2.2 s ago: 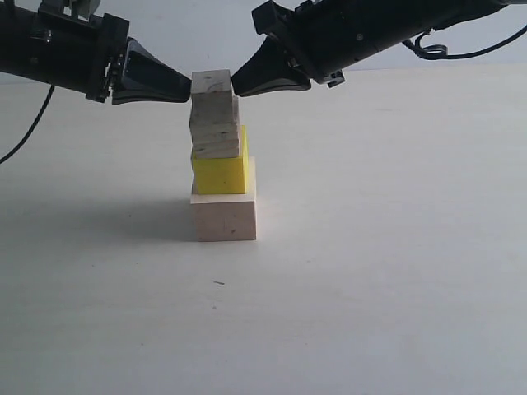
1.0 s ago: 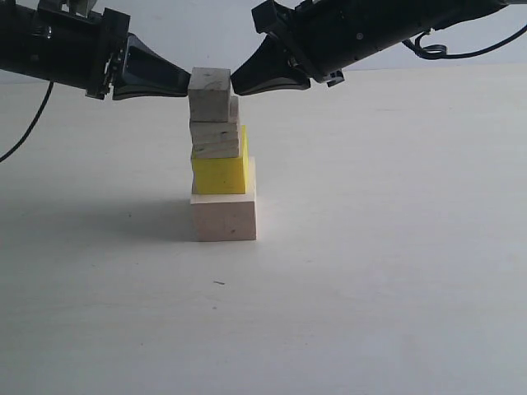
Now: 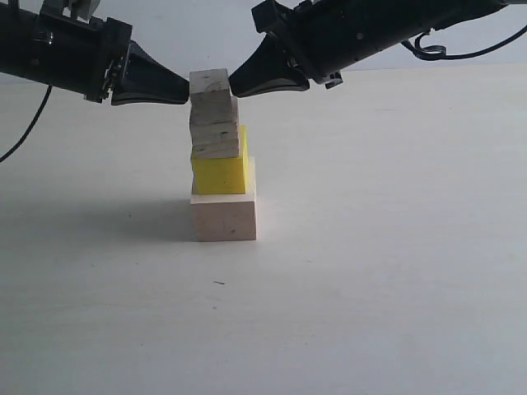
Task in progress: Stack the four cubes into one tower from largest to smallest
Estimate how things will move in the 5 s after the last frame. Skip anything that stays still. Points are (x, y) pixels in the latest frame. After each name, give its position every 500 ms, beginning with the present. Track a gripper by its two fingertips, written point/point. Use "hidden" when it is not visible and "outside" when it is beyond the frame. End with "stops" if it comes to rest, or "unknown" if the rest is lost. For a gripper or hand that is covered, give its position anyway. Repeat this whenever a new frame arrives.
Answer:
robot's left gripper: (191, 94)/(191, 93) (191, 94)/(191, 93) (191, 92)/(191, 92) (190, 89)/(191, 89) (191, 84)/(192, 84) (190, 83)/(190, 83) (99, 22)/(99, 22) outside outside stops
robot's right gripper: (232, 86)/(232, 86) (232, 87)/(232, 87) (234, 87)/(235, 87) (235, 86)/(235, 86) (235, 85)/(235, 85) (236, 85)/(237, 85) outside outside outside stops

